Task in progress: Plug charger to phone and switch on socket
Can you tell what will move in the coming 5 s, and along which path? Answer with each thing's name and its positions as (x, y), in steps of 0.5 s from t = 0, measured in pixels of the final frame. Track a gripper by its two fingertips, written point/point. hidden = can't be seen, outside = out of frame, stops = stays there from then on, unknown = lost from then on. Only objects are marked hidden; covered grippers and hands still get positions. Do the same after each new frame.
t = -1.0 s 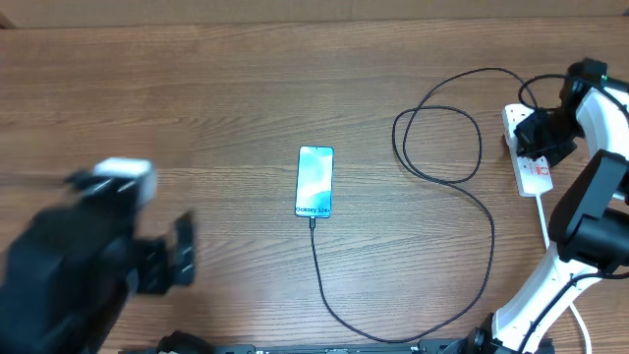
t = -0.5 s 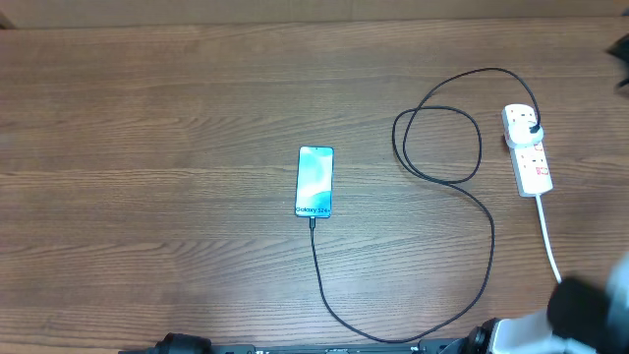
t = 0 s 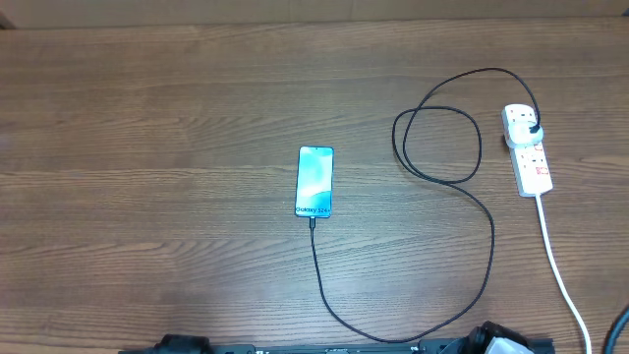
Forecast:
robot's left gripper: outside outside outside outside (107, 253)/(177, 253) (158, 203)/(212, 203) (158, 205)/(210, 200) (159, 209)/(209, 202) stops

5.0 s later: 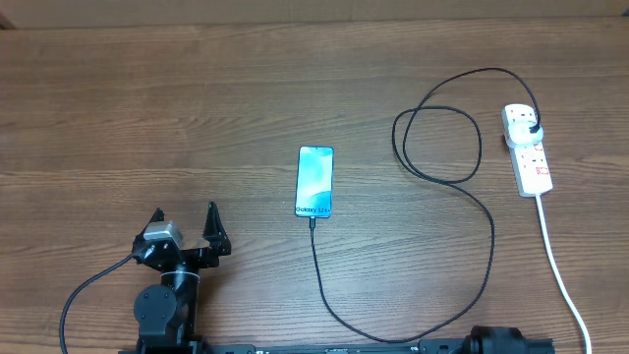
robot's right gripper: outside (481, 196)/(527, 185) (454, 195)/(493, 193) (451, 197)/(489, 198) (461, 194)/(500, 199) (453, 198)/(504, 196) stops

